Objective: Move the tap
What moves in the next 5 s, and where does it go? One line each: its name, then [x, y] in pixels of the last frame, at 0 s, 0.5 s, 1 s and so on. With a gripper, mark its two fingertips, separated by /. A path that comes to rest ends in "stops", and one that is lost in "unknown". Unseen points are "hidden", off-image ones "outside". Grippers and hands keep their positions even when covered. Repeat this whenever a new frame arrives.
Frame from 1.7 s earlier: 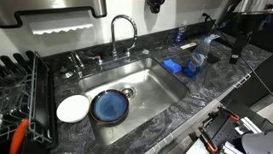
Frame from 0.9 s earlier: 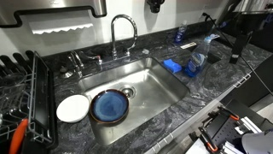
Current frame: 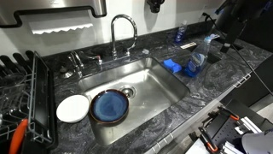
black robot gripper: [223, 52]/[222, 49] [197, 39]/[196, 37] [175, 29]/[174, 27] [168, 27]/[166, 25] [160, 26]/[159, 24] [152, 25]/[150, 23] [144, 24]/[142, 23] [139, 25]/[138, 23] [135, 25]/[134, 23] [134, 30]/[133, 29] [134, 32]/[132, 31]

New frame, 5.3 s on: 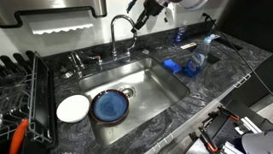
black robot gripper: [134, 32]/[132, 30] [133, 31]/[132, 29] [132, 30]/[131, 28] [123, 33]/[123, 31] [115, 36]/[115, 34] [105, 39]/[106, 37] [105, 40]/[107, 38] [114, 38]/[115, 37] [121, 37]/[122, 35] [119, 37]/[120, 36] [116, 38]/[117, 36]

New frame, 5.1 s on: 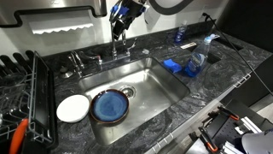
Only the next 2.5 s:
chrome gooseneck tap: [118, 34] [117, 35] [115, 35] [113, 36] stops
black robot gripper: [115, 38]/[116, 36] [112, 37]/[113, 36] [109, 39]/[110, 37] [106, 41]/[107, 39] [106, 42]/[107, 41] [114, 42]/[115, 40]

